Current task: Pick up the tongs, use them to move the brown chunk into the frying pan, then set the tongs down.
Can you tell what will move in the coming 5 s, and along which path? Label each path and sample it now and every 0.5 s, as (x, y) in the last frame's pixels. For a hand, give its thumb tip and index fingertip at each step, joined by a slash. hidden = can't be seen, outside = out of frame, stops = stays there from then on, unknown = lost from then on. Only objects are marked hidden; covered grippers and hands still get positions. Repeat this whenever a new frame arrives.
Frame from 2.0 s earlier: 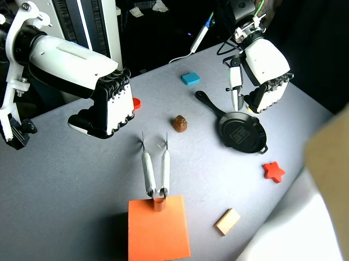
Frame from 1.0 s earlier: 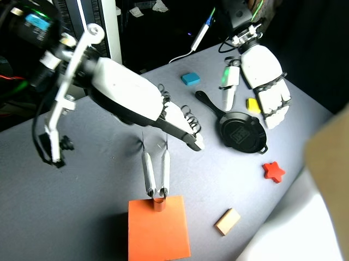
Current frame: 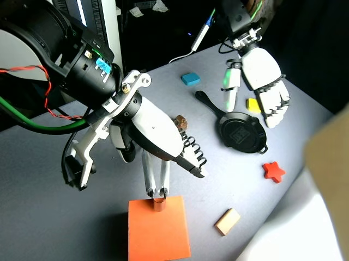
white-handled metal tongs: (156, 172) (156, 172) (156, 172) (156, 172) (156, 172) (155, 171) (154, 167) (153, 163) (152, 150) (150, 138) (156, 121)
orange box: (159, 230) (159, 230) (159, 230) (159, 230) (159, 230) (158, 229) (155, 229) (152, 229) (146, 227) (142, 224) (142, 224)
left robot hand: (129, 161)/(194, 164) (130, 171)/(191, 174) (135, 178)/(191, 180) (136, 181)/(190, 182) (135, 183)/(188, 183) (139, 182)/(177, 181) (141, 176)/(173, 175) (142, 170)/(169, 169) (144, 151)/(168, 158) (142, 136)/(164, 148) (148, 117)/(173, 141)

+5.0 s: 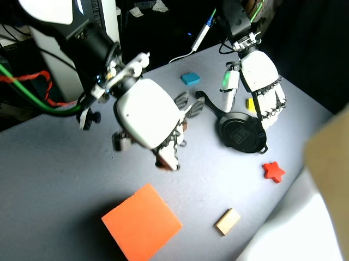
white-handled metal tongs: (156, 121) (146, 116) (145, 119) (146, 125) (148, 129) (150, 130) (152, 132) (153, 133) (153, 132) (152, 132) (156, 132)
left robot hand: (148, 117)/(173, 141) (140, 111)/(160, 137) (140, 115)/(158, 139) (141, 120)/(158, 143) (142, 123)/(159, 146) (144, 125)/(160, 147) (145, 126)/(162, 148) (146, 127)/(163, 148) (147, 127)/(162, 145) (147, 127)/(162, 143) (151, 127)/(167, 143)
right robot hand: (227, 111)/(265, 129) (232, 112)/(270, 128) stops

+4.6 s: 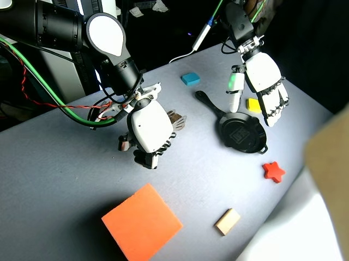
white-handled metal tongs: (152, 132) (157, 132) (167, 135) (197, 141) (221, 145) (223, 144) (223, 144) (220, 145) (195, 128) (180, 127) (172, 130)
brown chunk: (176, 121) (182, 121) (193, 122) (222, 125) (239, 129) (239, 130) (240, 131) (240, 134) stops
left robot hand: (147, 127)/(162, 142) (152, 127)/(168, 143) (163, 129)/(180, 144) (193, 134)/(211, 148) (216, 138)/(233, 153) (218, 138)/(234, 153) (218, 138)/(234, 154) (212, 139)/(232, 158) (189, 122)/(219, 141) (172, 131)/(202, 137) (163, 139)/(194, 137)
right robot hand: (233, 112)/(269, 126) (234, 112)/(270, 126) (235, 112)/(271, 125) (243, 112)/(278, 124) (253, 111)/(287, 120) (255, 111)/(289, 120) (257, 111)/(290, 119) (257, 111)/(290, 120) (251, 114)/(285, 124) (232, 112)/(267, 127) (220, 111)/(257, 129)

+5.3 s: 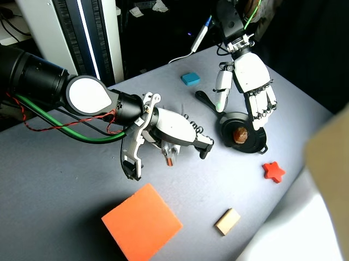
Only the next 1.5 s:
white-handled metal tongs: (173, 135) (176, 144) stops
left robot hand: (164, 143)/(198, 140) (159, 141)/(206, 140) (145, 136)/(185, 143) (116, 126)/(146, 138)
right robot hand: (219, 111)/(256, 129) (219, 111)/(256, 129) (211, 110)/(248, 133) (200, 109)/(237, 136)

